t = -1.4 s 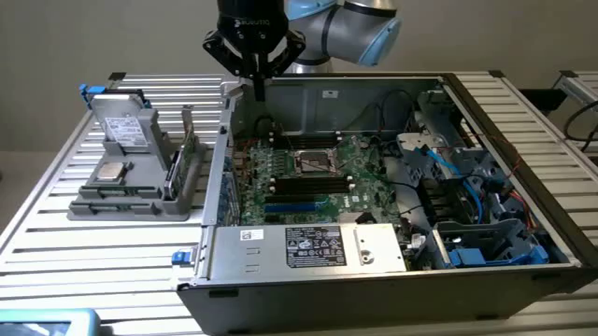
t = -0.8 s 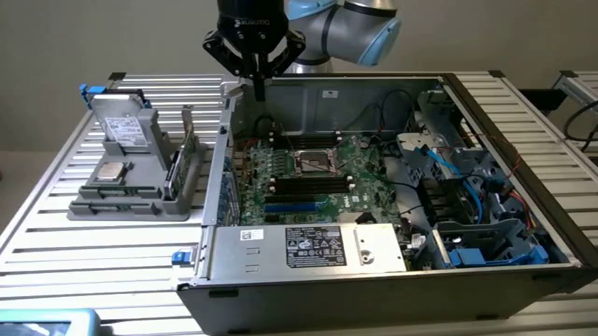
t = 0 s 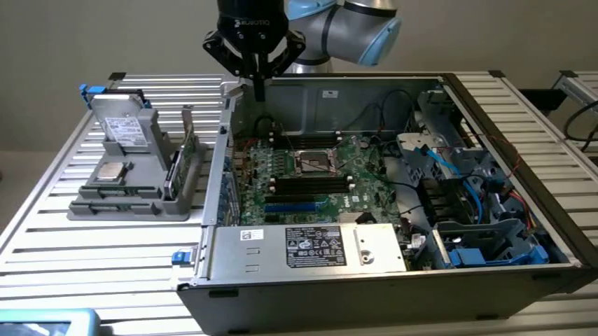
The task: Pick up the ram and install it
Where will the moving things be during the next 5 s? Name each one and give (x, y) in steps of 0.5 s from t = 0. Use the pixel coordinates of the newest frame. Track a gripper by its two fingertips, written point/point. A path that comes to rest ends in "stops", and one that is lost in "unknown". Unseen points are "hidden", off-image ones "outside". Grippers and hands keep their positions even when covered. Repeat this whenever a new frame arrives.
gripper: (261, 98)/(260, 98) (260, 101)/(259, 101) (248, 102)/(248, 102) (232, 104)/(232, 104) (216, 106)/(215, 106) (200, 108)/(199, 108) (184, 111)/(184, 111) (169, 114)/(168, 114) (153, 117)/(152, 117) (137, 119)/(136, 119) (121, 121)/(120, 121)

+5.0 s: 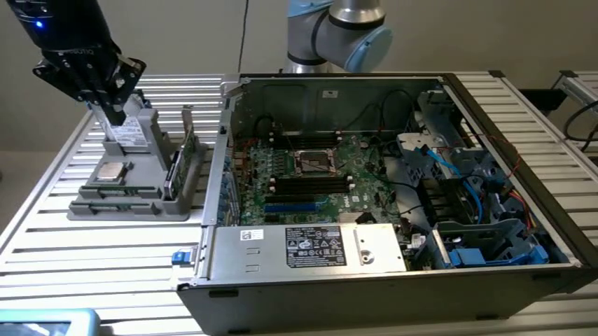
gripper: (121, 121)/(120, 121) (105, 124)/(104, 124) (90, 126)/(90, 126) (86, 127)/(86, 127) (85, 129)/(85, 129) (84, 130)/(84, 130) (85, 131)/(84, 131) stops

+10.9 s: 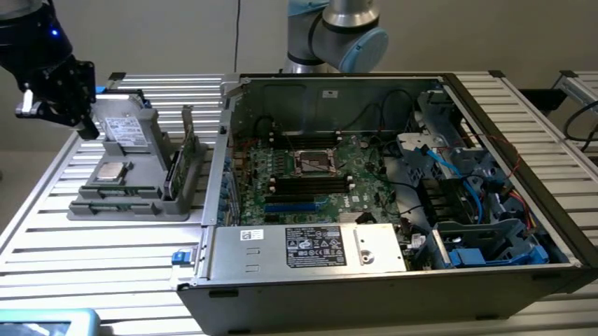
gripper: (92, 137)/(91, 137) (92, 137)/(91, 137) (91, 137)/(91, 137) (92, 135)/(90, 139) (95, 135)/(88, 147) (96, 140)/(89, 152) (96, 148)/(89, 160) (98, 153)/(91, 165) (100, 157)/(93, 169) (103, 161)/(96, 173) (105, 165)/(98, 177)

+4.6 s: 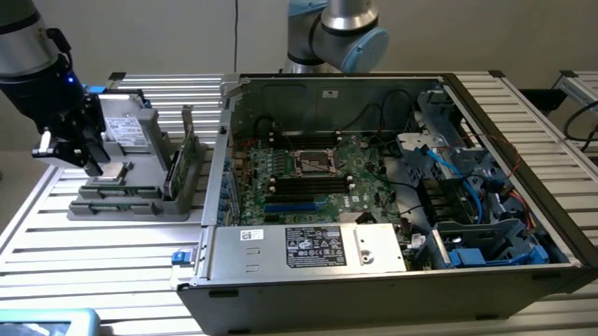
gripper: (103, 162)/(96, 174) (106, 166)/(99, 178) (107, 169)/(100, 182) (107, 173)/(101, 186) (110, 177)/(103, 189) (112, 180)/(106, 193) (114, 184)/(108, 196) (116, 187)/(110, 199) (118, 191)/(113, 203) (120, 194)/(115, 207) (122, 196)/(116, 209)

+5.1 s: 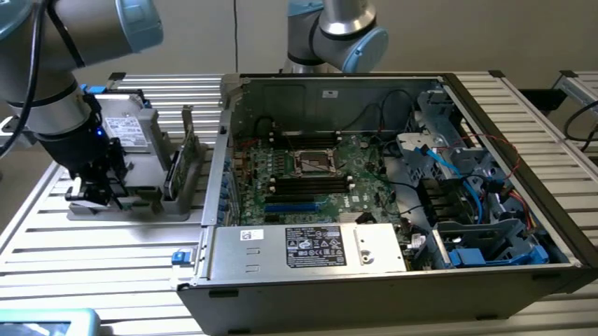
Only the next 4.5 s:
green RAM stick: (112, 208) (112, 208) (112, 208) (112, 208) (112, 208) (107, 201) (101, 192) (95, 183) (95, 174) (94, 169)
gripper: (122, 197)/(116, 209) (123, 198)/(117, 210) (123, 199)/(118, 211) (124, 200)/(119, 212) (122, 205)/(121, 208) (118, 199)/(117, 201) (112, 191)/(112, 193) (107, 183)/(106, 184) (105, 173)/(104, 175) (109, 164)/(108, 165)

